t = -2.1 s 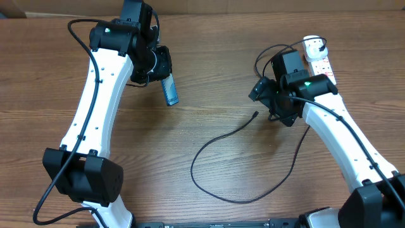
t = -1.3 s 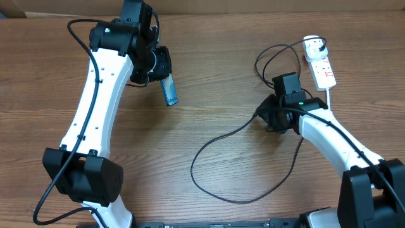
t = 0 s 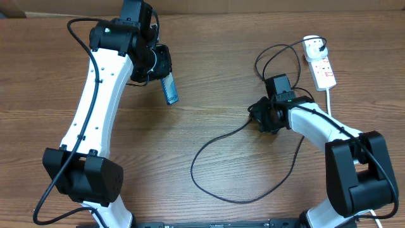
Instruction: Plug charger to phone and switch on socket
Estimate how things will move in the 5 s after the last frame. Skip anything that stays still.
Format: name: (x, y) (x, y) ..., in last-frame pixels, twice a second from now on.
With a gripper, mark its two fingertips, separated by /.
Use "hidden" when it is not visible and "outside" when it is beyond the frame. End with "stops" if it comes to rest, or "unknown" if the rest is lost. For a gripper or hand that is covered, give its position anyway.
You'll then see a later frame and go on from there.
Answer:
Galaxy smartphone: (164, 65) (164, 65) (164, 65) (164, 65) (164, 65) (164, 65) (164, 65) (169, 64) (182, 60) (195, 57) (195, 53)
robot's left gripper: (166, 74)/(166, 74) (166, 74)/(166, 74) (166, 74)/(166, 74) (166, 74)/(166, 74) (166, 74)/(166, 74) (166, 74)/(166, 74) (166, 74)/(166, 74) (166, 74)/(166, 74) (184, 71)/(185, 71) (200, 55)/(200, 55) (195, 49)/(195, 49)
robot's right gripper: (253, 115)/(259, 121) (252, 116)/(258, 122) (251, 115)/(257, 121) (252, 116)/(257, 120) (252, 115)/(256, 119) (252, 116)/(256, 120) (253, 117)/(255, 120) (253, 118)/(253, 118) (245, 109)/(245, 109) (229, 113)/(229, 113) (219, 110)/(219, 110)

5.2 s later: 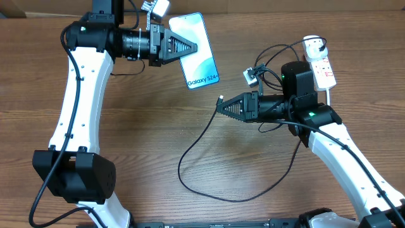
Galaxy smartphone: (194, 51) (192, 51) (185, 56) (183, 59) stops
robot's left gripper: (196, 48)/(196, 48) (195, 46)/(195, 46) (186, 56)/(186, 55) (184, 57)/(184, 57) stops
robot's right gripper: (219, 109)/(219, 109) (224, 109)/(224, 109) (249, 118)/(249, 118) (257, 123)/(257, 123) (250, 115)/(261, 127) (244, 120)/(251, 127) (245, 118)/(250, 124) stops

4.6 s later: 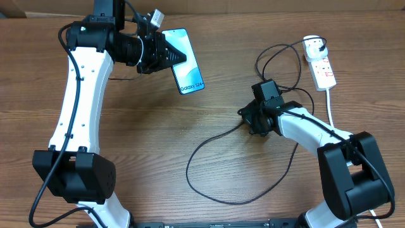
Galaxy smartphone: (183, 61) (183, 61) (183, 61) (186, 57) (196, 42) (195, 38) (192, 36) (186, 43) (180, 50) (171, 61) (171, 62)
black charging cable: (254, 126) (254, 126) (254, 126) (252, 125) (249, 124) (246, 121) (246, 121) (246, 122) (246, 123) (251, 124) (252, 125)
robot's left gripper: (184, 59)/(184, 59) (184, 59)/(184, 59) (184, 59)/(184, 59) (190, 52)/(190, 52) (197, 40)/(197, 40) (197, 36)/(197, 36) (186, 30)/(186, 30) (187, 35)/(187, 35) (178, 51)/(178, 51) (171, 60)/(171, 59) (171, 60)/(171, 60)
robot's right gripper: (246, 118)/(249, 121) (246, 119)/(248, 121) (246, 121)/(246, 121) (238, 108)/(238, 108) (215, 111)/(215, 111) (211, 108)/(211, 108) (207, 108)/(207, 108) (203, 114)/(203, 114) (216, 112)/(216, 112) (239, 112)/(239, 112) (245, 118)/(245, 118)

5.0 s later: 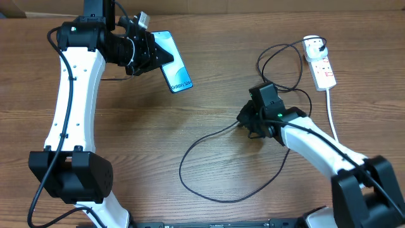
Galaxy smartphone: (171, 62) (171, 62) (171, 62) (171, 63) (171, 63) (171, 63) (175, 61) (186, 49) (186, 49) (187, 58) (188, 68)
robot's left gripper: (171, 60)/(171, 60) (171, 60)/(171, 60) (171, 60)/(171, 60) (171, 60)/(171, 60) (171, 60)/(171, 60) (171, 62)/(171, 62) (179, 56)/(179, 56) (188, 44)/(188, 44) (186, 44)/(186, 44) (185, 56)/(185, 55) (188, 64)/(188, 64)
robot's right gripper: (245, 118)/(245, 118) (243, 118)/(248, 122) (238, 116)/(245, 123) (237, 114)/(241, 119) (237, 112)/(240, 116) (235, 112)/(235, 112) (223, 107)/(223, 107) (208, 109)/(208, 109) (206, 113)/(206, 113) (203, 115)/(203, 115) (202, 117)/(202, 117)

